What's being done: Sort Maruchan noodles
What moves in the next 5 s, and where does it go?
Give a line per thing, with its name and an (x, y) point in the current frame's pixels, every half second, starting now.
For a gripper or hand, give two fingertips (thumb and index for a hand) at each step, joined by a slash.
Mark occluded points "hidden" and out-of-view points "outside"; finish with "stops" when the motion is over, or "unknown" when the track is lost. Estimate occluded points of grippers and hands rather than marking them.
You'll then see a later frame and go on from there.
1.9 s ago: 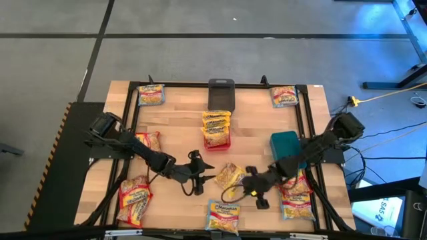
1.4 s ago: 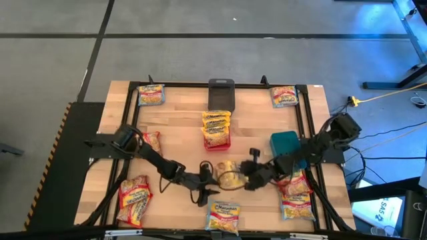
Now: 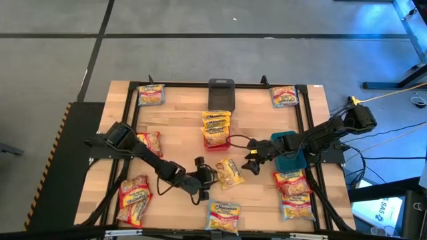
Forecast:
yellow Maruchan noodle packet: (229, 173) (230, 173) (230, 173) (229, 173) (232, 173) (233, 172) (217, 143) (214, 134) (216, 135) (218, 136) (222, 139)
robot's left gripper: (217, 174)/(218, 181) (218, 172)/(219, 179) (218, 172)/(219, 180) (218, 174)/(219, 181) (220, 173)/(221, 181) (214, 175)/(215, 183) (205, 176)/(205, 184) (205, 175)/(205, 182) (207, 172)/(207, 179) stops
robot's right gripper: (241, 167)/(245, 159) (238, 172)/(241, 165) (235, 172)/(239, 166) (226, 175)/(228, 169) (226, 175)/(228, 168) (228, 174)/(228, 171) (218, 148)/(219, 143) (217, 138)/(217, 133) (218, 143)/(218, 139) (221, 147)/(220, 143) (219, 149)/(218, 140)

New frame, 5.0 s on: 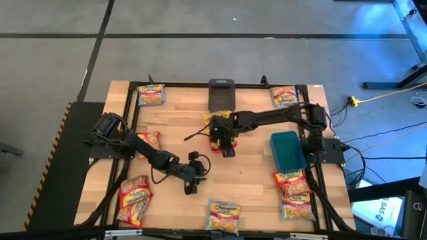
robot's left gripper: (207, 172)/(207, 179) (207, 172)/(207, 179) (200, 156)/(202, 163) (201, 136)/(204, 143) (200, 121)/(205, 126) (197, 121)/(201, 126) (193, 133)/(197, 139) (194, 140)/(197, 146) (195, 140)/(197, 147) (201, 168)/(201, 175) (203, 185)/(203, 193)
robot's right gripper: (219, 149)/(218, 140) (229, 149)/(227, 137) (243, 146)/(244, 136) (239, 142)/(241, 133) (234, 142)/(235, 134) (235, 143)/(236, 135) (224, 145)/(226, 135) (212, 139)/(213, 137) (213, 142)/(213, 140) (237, 188)/(237, 187) (230, 216)/(229, 215)

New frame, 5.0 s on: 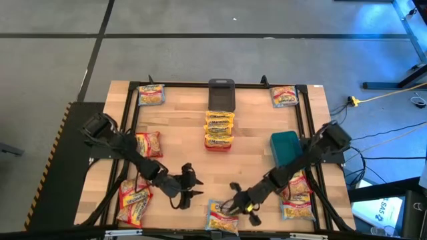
blue Maruchan noodle packet: (223, 217) (224, 199) (226, 181) (226, 173) (227, 174) (226, 177) (226, 177) (226, 177) (226, 177) (228, 171) (228, 148)
robot's left gripper: (203, 185)/(203, 193) (204, 187)/(204, 195) (205, 184)/(205, 192) (214, 185)/(215, 193) (222, 181)/(223, 189) (219, 182)/(220, 190) (220, 182)/(221, 190) (220, 182)/(221, 189) (220, 182)/(221, 189) (216, 184)/(216, 191) (204, 184)/(202, 191)
robot's right gripper: (230, 216)/(229, 215) (231, 215)/(231, 214) (226, 186)/(226, 184) (237, 171)/(237, 170) (232, 162)/(233, 156) (231, 164)/(234, 154) (228, 170)/(231, 161) (223, 177)/(227, 167) (222, 178)/(224, 169) (224, 173)/(225, 169) (229, 153)/(229, 149)

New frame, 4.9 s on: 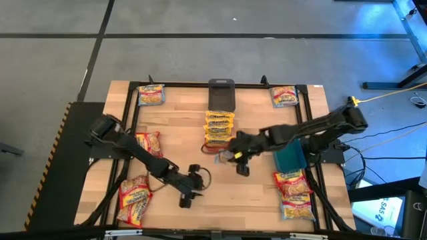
blue Maruchan noodle packet: (228, 157) (228, 111) (225, 86) (222, 73) (220, 79) (221, 83) stops
human hand on the right: outside outside outside outside (245, 211)/(247, 202) (243, 210)/(245, 201) (243, 211)/(245, 202) (242, 210)/(243, 201) (242, 209)/(241, 199) stops
robot's left gripper: (205, 188)/(203, 195) (201, 161)/(201, 168) (203, 145)/(204, 152) (203, 138)/(205, 145) stops
robot's right gripper: (228, 160)/(229, 156) (228, 116)/(229, 112) (227, 81)/(228, 77) (219, 73)/(220, 70) (219, 82)/(219, 79) (220, 85)/(220, 82) (220, 87)/(220, 84) (221, 88)/(221, 85) (219, 88)/(219, 80) (219, 84)/(220, 74) (220, 84)/(220, 75)

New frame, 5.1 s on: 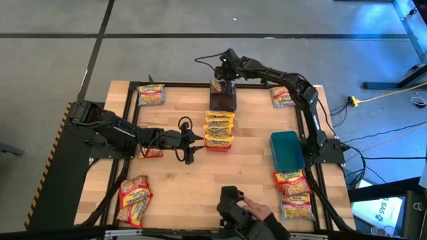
blue Maruchan noodle packet: (151, 95) (151, 95) (151, 95) (151, 95) (151, 95) (151, 95) (163, 105) (177, 124) hidden (199, 184) (214, 185)
human hand on the right: (243, 207)/(242, 197) (252, 222)/(253, 213) outside outside outside outside outside outside outside outside outside
robot's left gripper: (204, 139)/(205, 146) (204, 139)/(205, 146) (190, 125)/(194, 131) (162, 95)/(168, 99) (148, 93)/(154, 95) (148, 89)/(154, 93) (163, 103)/(168, 107) (174, 125)/(178, 130) (180, 149)/(183, 155) (193, 174)/(194, 181) (215, 179)/(215, 186)
robot's right gripper: (219, 83)/(220, 73) (224, 84)/(226, 74) (233, 103)/(235, 93) (235, 134)/(235, 123) (235, 143)/(235, 132) (235, 144)/(234, 133) (235, 144)/(234, 133) (236, 144)/(236, 133) (240, 158)/(240, 147) (242, 175)/(243, 163) (232, 180)/(235, 168)

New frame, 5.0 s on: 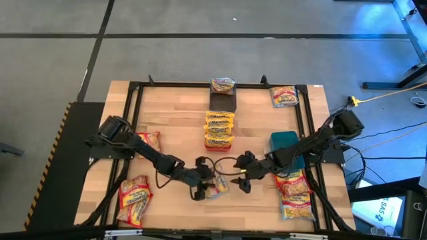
blue Maruchan noodle packet: (215, 185) (213, 182) (216, 183) (217, 183) (218, 183) (219, 173) (221, 138) (223, 103) (222, 86) (222, 90) (223, 93)
human hand on the right: outside outside outside outside outside outside outside outside (246, 230)/(248, 224) (237, 220)/(240, 214) (236, 219)/(239, 212)
robot's left gripper: (215, 178)/(215, 186) (203, 183)/(204, 190) (205, 182)/(206, 189) (207, 180)/(208, 188) (207, 183)/(207, 190) (196, 186)/(196, 194) (198, 172)/(198, 179) (200, 154)/(202, 161) (201, 150)/(203, 157) stops
robot's right gripper: (231, 181)/(234, 168) (223, 181)/(227, 171) (218, 183)/(223, 174) (215, 185)/(218, 177) (216, 183)/(217, 180) (220, 178)/(220, 175) (229, 127)/(230, 124) (230, 91)/(231, 88) (225, 84)/(225, 81) (224, 91)/(224, 88) (224, 94)/(223, 92)

